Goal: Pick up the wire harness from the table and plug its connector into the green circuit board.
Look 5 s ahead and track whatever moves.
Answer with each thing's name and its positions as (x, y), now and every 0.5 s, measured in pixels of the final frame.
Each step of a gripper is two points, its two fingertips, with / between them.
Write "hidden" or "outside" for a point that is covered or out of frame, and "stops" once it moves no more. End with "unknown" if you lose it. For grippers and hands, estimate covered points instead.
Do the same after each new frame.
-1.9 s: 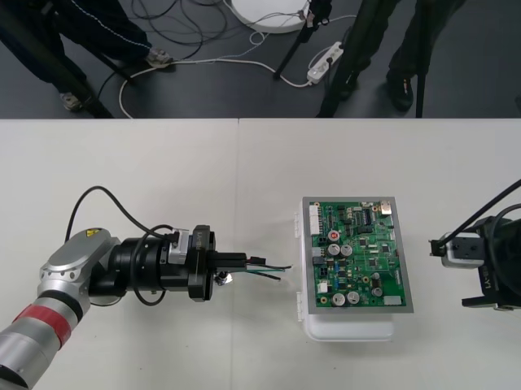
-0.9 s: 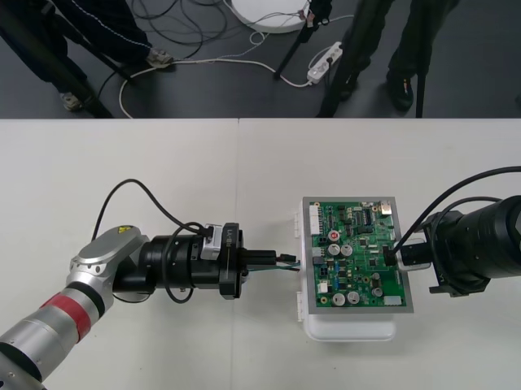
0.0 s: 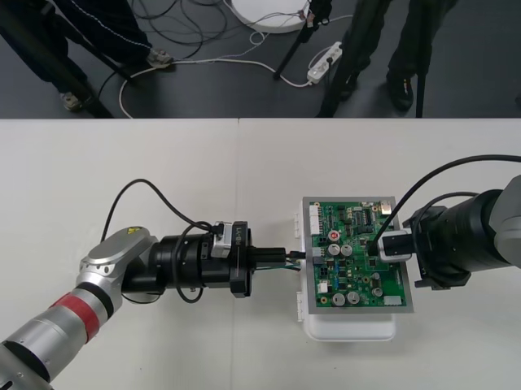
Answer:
robot's left gripper: (280, 262)/(280, 261) (287, 265)/(287, 264) (288, 266)/(288, 265) (288, 268)/(288, 266) (289, 266)/(289, 264) (289, 266)/(289, 265) (292, 267)/(292, 266) (296, 267)/(296, 265) (296, 267)/(296, 265) (292, 280)/(291, 248) (254, 286)/(254, 236)
robot's right gripper: (417, 276)/(406, 226) (416, 273)/(405, 222) (412, 274)/(398, 224) (412, 274)/(398, 224) (412, 274)/(399, 224) (411, 274)/(399, 224) (411, 274)/(399, 224) (410, 274)/(398, 224) (408, 274)/(397, 224) (408, 274)/(397, 224) (414, 266)/(407, 216)

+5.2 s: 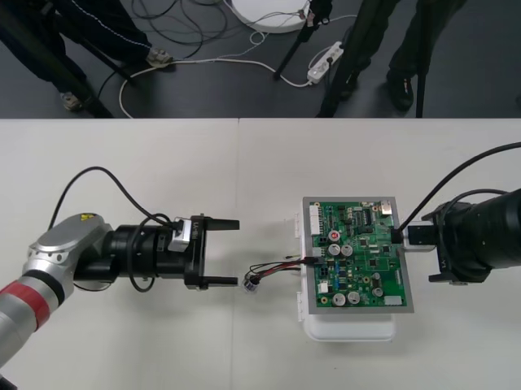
robot's left gripper: (233, 282)/(236, 232) (179, 264)/(185, 216) (136, 274)/(151, 218) (94, 284)/(120, 218) (66, 290)/(104, 218) (72, 278)/(105, 207) (84, 264)/(107, 198) (88, 258)/(108, 192) (87, 264)/(107, 198) stops
robot's right gripper: (431, 271)/(424, 221) (475, 271)/(469, 216) (464, 269)/(455, 207) (475, 261)/(466, 188) (474, 235)/(476, 161) (481, 264)/(473, 193) (488, 283)/(472, 209) (495, 301)/(473, 226) (491, 295)/(472, 217) stops

